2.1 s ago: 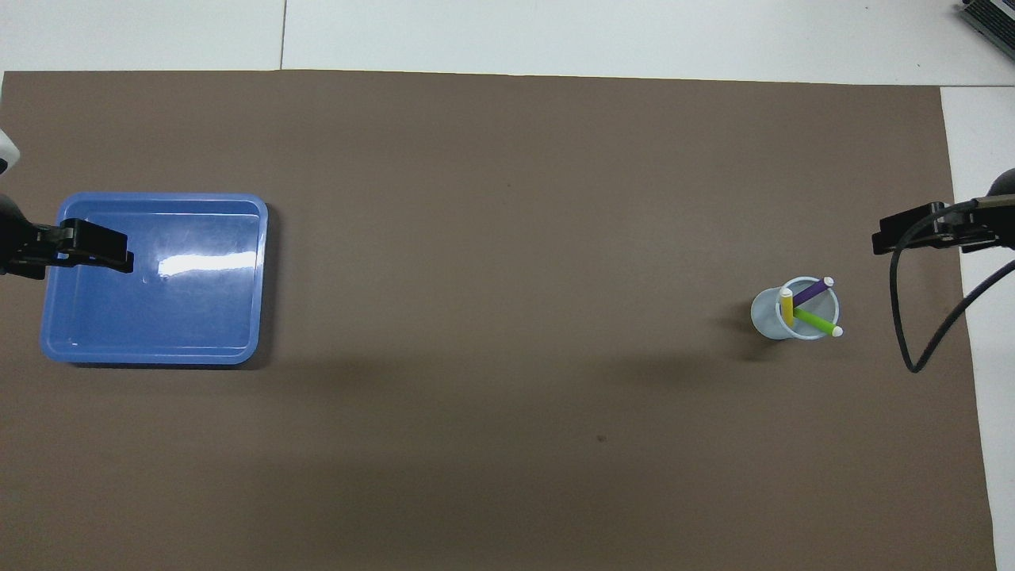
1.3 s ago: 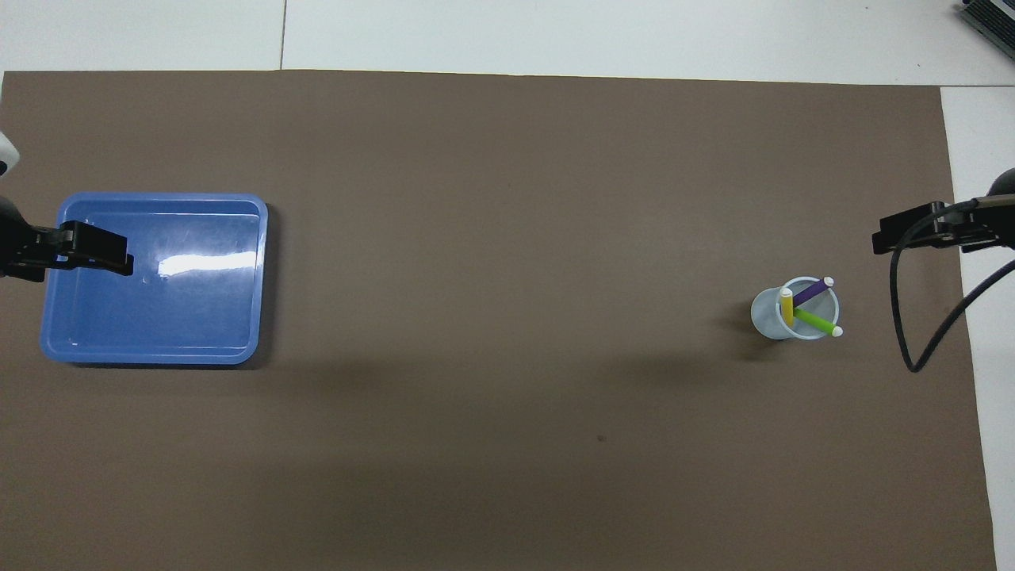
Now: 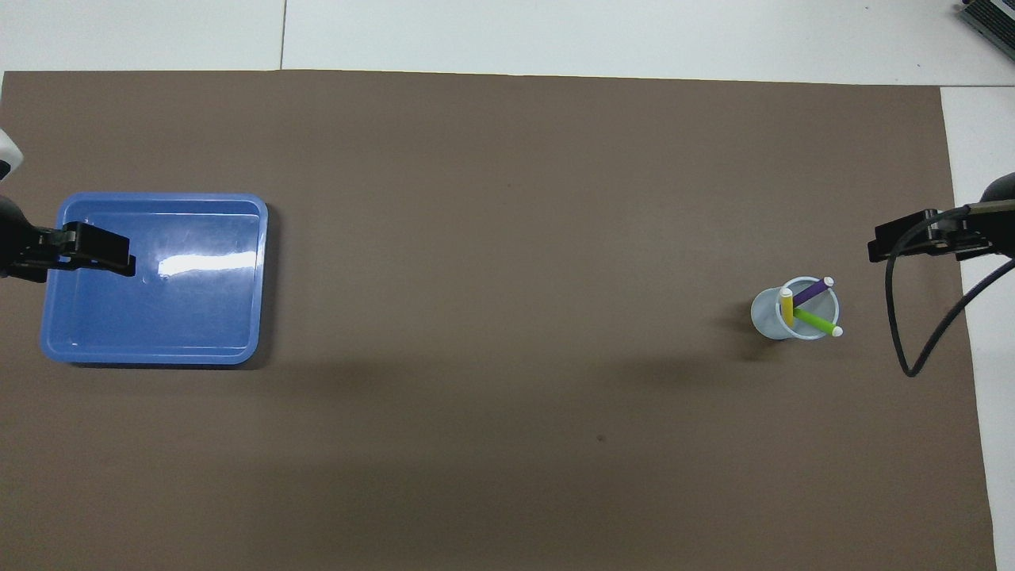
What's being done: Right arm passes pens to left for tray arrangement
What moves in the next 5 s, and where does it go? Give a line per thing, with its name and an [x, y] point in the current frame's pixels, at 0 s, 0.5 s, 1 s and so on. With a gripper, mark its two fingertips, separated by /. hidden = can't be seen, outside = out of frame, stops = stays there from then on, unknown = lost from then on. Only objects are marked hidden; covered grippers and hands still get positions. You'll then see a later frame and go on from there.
robot's right gripper: [959, 250]/[877, 252] [921, 269]/[846, 271] [896, 276]/[826, 280] [885, 277]/[819, 282] [867, 264]/[805, 268] [859, 272]/[799, 278] [855, 272]/[806, 277] [849, 274]/[807, 279] [832, 276]/[819, 278] [825, 277]/[821, 278] [848, 277]/[802, 282]

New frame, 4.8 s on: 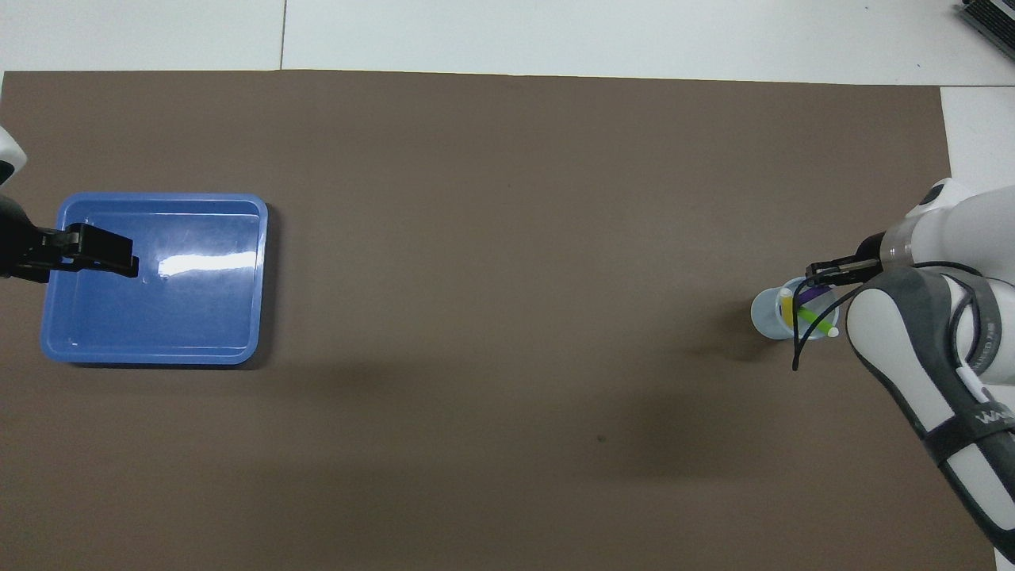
purple pen: [802, 300] [801, 300] [804, 307] [806, 306] [816, 308] [826, 312] [836, 317] [821, 324] [776, 325] [738, 328] [666, 349]
yellow pen: [787, 311] [787, 309] [808, 318] [799, 325] [811, 324] [816, 324] [809, 322] [796, 314] [790, 311] [790, 311] hidden
robot's left gripper: [128, 266]/[44, 272] [128, 266]/[44, 272] [129, 266]/[44, 272] [129, 266]/[44, 272] [121, 260]/[37, 280] [126, 252]/[45, 288] [190, 255]/[121, 314] [284, 270]/[244, 344] [323, 245]/[317, 327] [363, 244]/[392, 319] [462, 278]/[492, 356]
robot's right gripper: [839, 276]/[809, 279] [842, 281]/[801, 286] [827, 280]/[815, 281] [826, 280]/[814, 281] [830, 290]/[818, 291] [847, 293]/[834, 294] [860, 298]/[847, 300] [867, 304]/[853, 305] [815, 304]/[804, 305] [749, 309]/[741, 309] [689, 328]/[681, 329]

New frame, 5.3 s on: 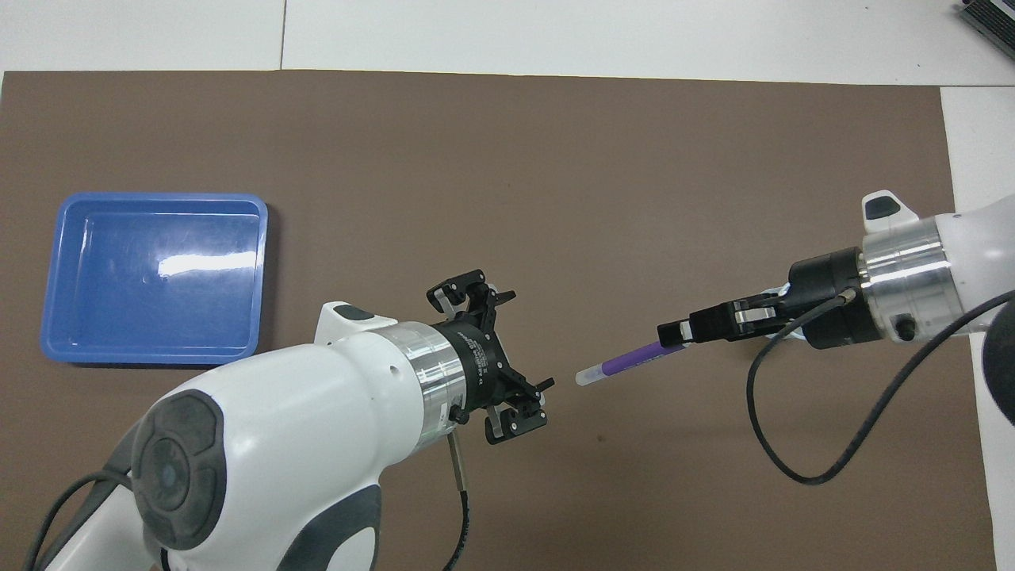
purple pen: [628, 360] [606, 364] [595, 368] [595, 368] [593, 369] [584, 376] [580, 380] [576, 384] [533, 363] [401, 314] [252, 291]
robot's left gripper: [508, 297]/[543, 377] [501, 304]/[548, 374] [525, 325]/[569, 398] [566, 345]/[601, 416] [577, 348]/[601, 398] [585, 363]/[595, 381] [578, 369]/[585, 384] [571, 376]/[578, 391] [541, 359]/[546, 374] [399, 292]/[401, 307] [253, 281]/[251, 295]
robot's right gripper: [670, 337]/[663, 338] [638, 345]/[631, 346] [637, 347]/[630, 347] [636, 347]/[629, 348] [635, 348]/[628, 348] [626, 352]/[618, 353] [620, 358]/[612, 359] [626, 354]/[611, 354] [666, 346]/[625, 348] [728, 331]/[674, 344] [775, 317]/[715, 334]

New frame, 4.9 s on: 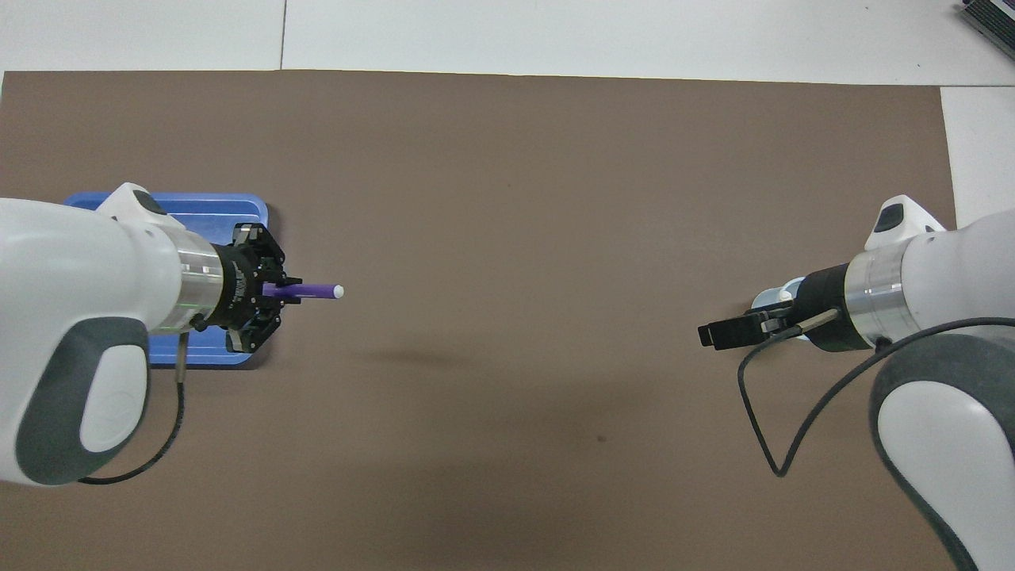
purple pen: [290, 290] [164, 294] [112, 304] [65, 291] [73, 266] [86, 260] [103, 266] [108, 269] stops
robot's left gripper: [294, 281]/[293, 295] [164, 281]/[160, 295] [103, 304]/[94, 314] [73, 283]/[61, 288] [81, 257]/[70, 258] [95, 257]/[84, 258] [111, 265]/[99, 266] [122, 267]/[88, 270] [103, 266]/[60, 274] [115, 305]/[46, 321] [153, 363]/[72, 376]
robot's right gripper: [763, 321]/[704, 337] [812, 310]/[750, 328] [842, 294]/[776, 314] [845, 287]/[781, 303] [829, 279]/[768, 295] [823, 278]/[764, 294] [824, 290]/[766, 306] [812, 293]/[770, 304] [813, 288]/[770, 300] [807, 293]/[772, 303] [796, 295]/[782, 299]

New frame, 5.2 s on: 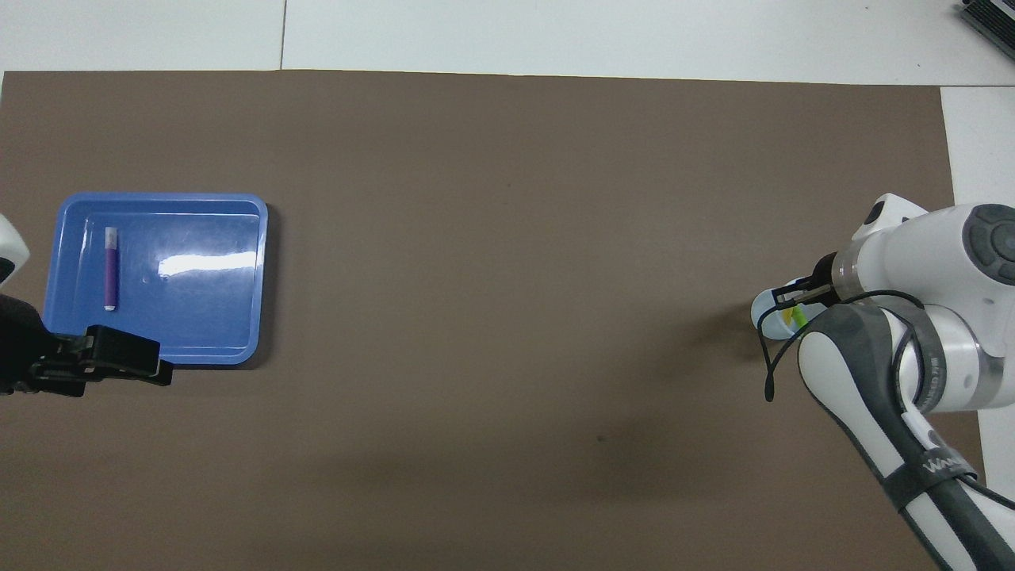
yellow pen: [790, 311] [790, 311] [795, 314] [807, 318] [824, 327] [840, 339] [766, 343] [667, 346] [587, 358] [540, 366] [538, 368]
robot's left gripper: [163, 374]/[80, 385] [164, 390]/[80, 404] [163, 388]/[79, 401] [170, 386]/[85, 403] [171, 385]/[86, 403] [172, 386]/[88, 403] [173, 385]/[88, 403] [213, 375]/[130, 401] [232, 348]/[161, 406] [293, 307]/[287, 397] [379, 334]/[416, 416]
robot's right gripper: [797, 292]/[785, 296] [799, 292]/[787, 295] [806, 298]/[794, 302] [830, 302]/[817, 305] [861, 309]/[847, 313] [882, 324]/[867, 327] [814, 328]/[803, 330] [717, 332]/[708, 333] [638, 346]/[631, 346] [589, 355]/[582, 355] [589, 356]/[582, 356]

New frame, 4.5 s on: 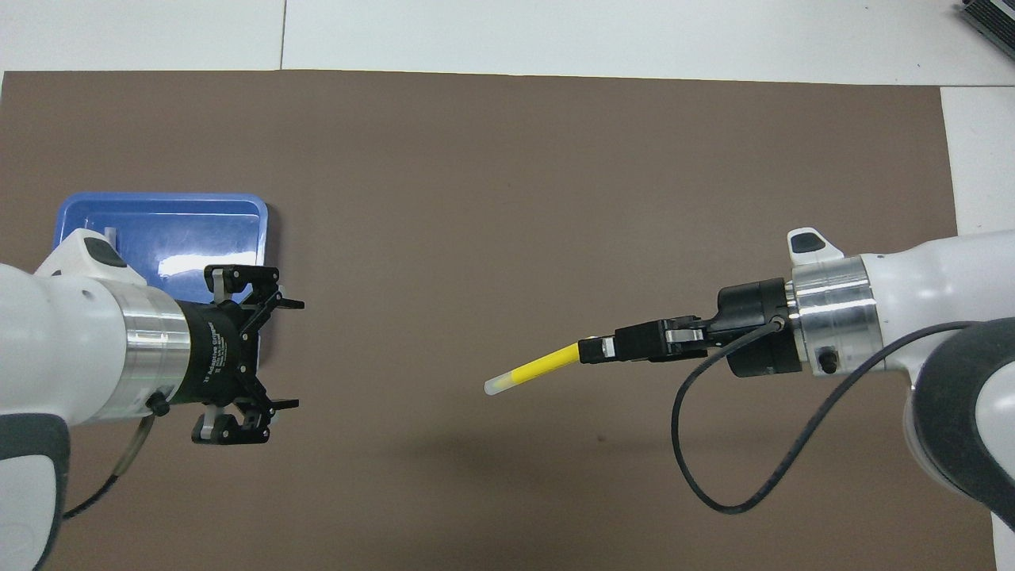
yellow pen: [539, 366] [538, 368] [536, 371] [533, 373] [533, 376] [535, 380] [496, 363] [369, 323] [234, 312] [144, 311] [120, 282]
robot's left gripper: [293, 307]/[289, 397] [381, 334]/[419, 416] [458, 305]/[506, 383] [520, 337]/[554, 403] [530, 368]/[540, 388] [528, 371]/[535, 386] [517, 372]/[522, 388] [364, 304]/[365, 320] [214, 293]/[208, 306] [144, 297]/[133, 304] [130, 277]/[117, 277]
robot's right gripper: [589, 355]/[582, 355] [589, 356]/[582, 357] [585, 360]/[578, 361] [582, 360]/[575, 360] [582, 362]/[575, 362] [583, 364]/[573, 365] [626, 358]/[588, 364] [712, 346]/[658, 366] [806, 326]/[743, 349] [827, 325]/[764, 346] [845, 318]/[782, 340]

